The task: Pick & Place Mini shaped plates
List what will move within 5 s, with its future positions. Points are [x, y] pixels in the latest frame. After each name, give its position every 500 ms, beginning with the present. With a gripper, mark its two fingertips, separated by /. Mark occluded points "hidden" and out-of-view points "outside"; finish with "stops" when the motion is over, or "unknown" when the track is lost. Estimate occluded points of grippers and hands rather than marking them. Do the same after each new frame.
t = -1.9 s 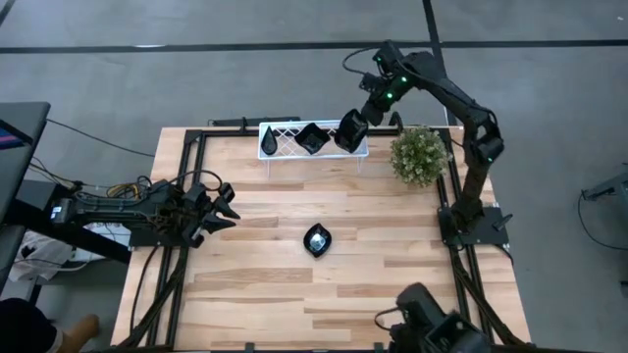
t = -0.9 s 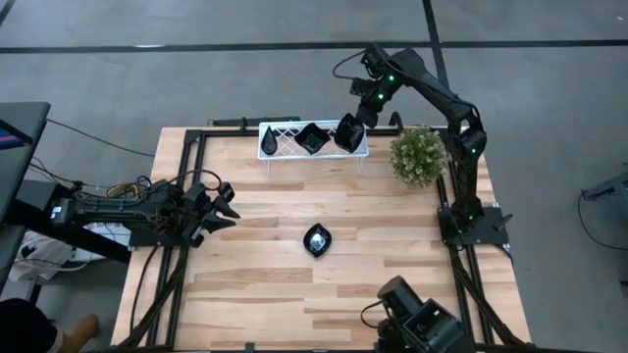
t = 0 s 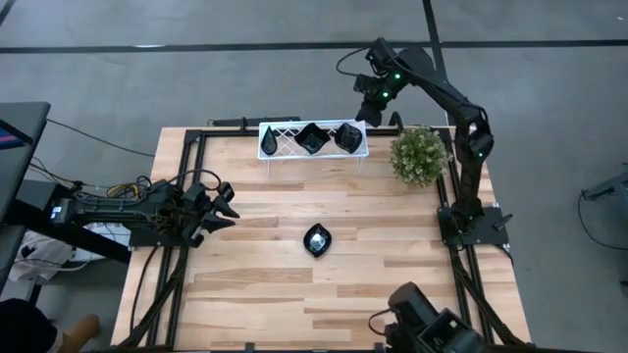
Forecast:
robot's right gripper: [355, 120]/[355, 119] [362, 125]/[362, 123] [359, 168]/[358, 165] [358, 198]/[358, 195] [355, 230]/[354, 228] [346, 245]/[346, 243] [336, 240]/[337, 237] [326, 235]/[327, 233] [324, 243]/[326, 240] [325, 237]/[328, 231] [325, 236]/[328, 230]

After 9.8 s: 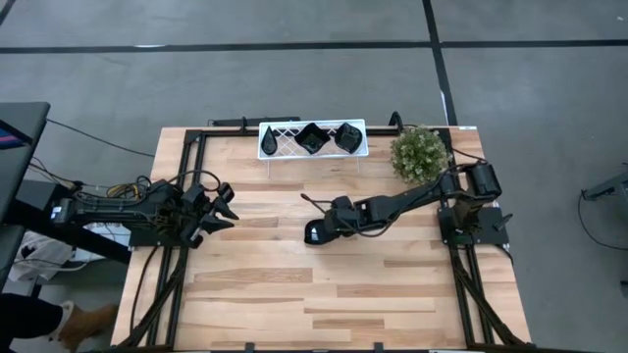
black leaf-shaped dish: [318, 232] [318, 232] [318, 232] [318, 234] [317, 237] [307, 236] [295, 235] [291, 226] [295, 211] [318, 180] [342, 147]
robot's right gripper: [325, 233]/[331, 231] [325, 233]/[331, 231] [322, 232]/[327, 231] [324, 231]/[324, 231] [323, 233]/[323, 233] [310, 228]/[310, 228] [300, 226]/[300, 225] [294, 219]/[294, 219] [299, 200]/[299, 200] [323, 166]/[323, 166] [346, 134]/[346, 134]

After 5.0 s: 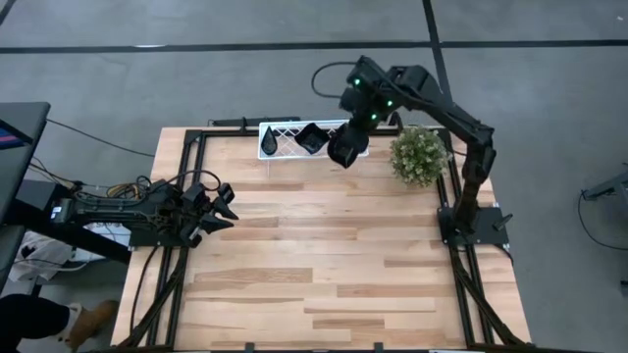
black leaf-shaped dish: [342, 147] [350, 133] stops
robot's right gripper: [346, 134]/[346, 134] [354, 118]/[354, 118] [353, 114]/[353, 114] [351, 121]/[351, 121] [348, 123]/[348, 123] [346, 127]/[346, 127] [348, 121]/[348, 121] [353, 123]/[353, 123] [355, 124]/[356, 122] [356, 122]/[357, 120] [358, 118]/[359, 116]

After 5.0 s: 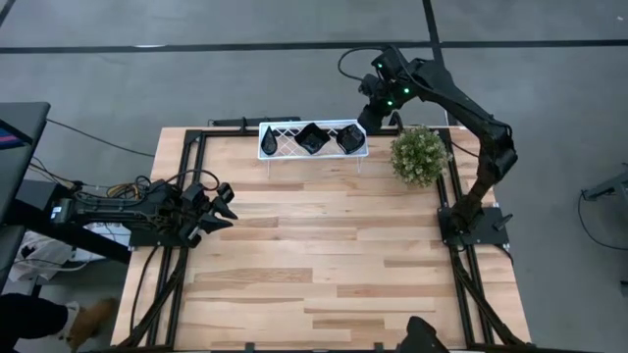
robot's left gripper: [237, 218]/[233, 224] [232, 228]/[226, 234] [227, 228]/[221, 234] [217, 227]/[211, 233] [217, 227]/[211, 233] [217, 227]/[211, 233] [216, 227]/[211, 233] [215, 229]/[210, 235] [215, 229]/[209, 234] [214, 228]/[209, 234] [219, 233]/[213, 239]
robot's right gripper: [358, 118]/[359, 116] [358, 122]/[360, 120] [354, 121]/[355, 119] [356, 114]/[357, 111] [366, 124]/[367, 122] [384, 132]/[386, 130] [384, 145]/[385, 144] [398, 161]/[399, 159] [411, 174]/[411, 171] [399, 186]/[399, 183] [397, 193]/[397, 191]

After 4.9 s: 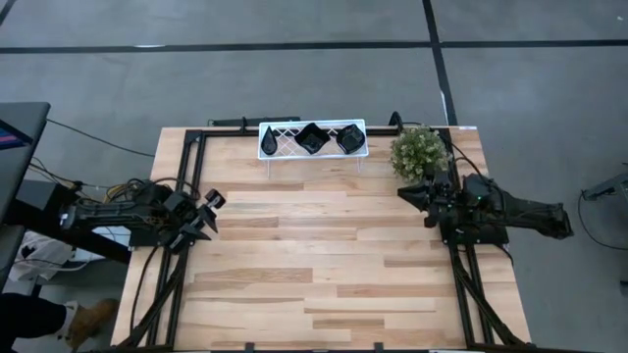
robot's left gripper: [216, 233]/[210, 239] [236, 227]/[232, 233] [234, 225]/[229, 231] [230, 234]/[224, 239] [226, 237]/[221, 242] stops

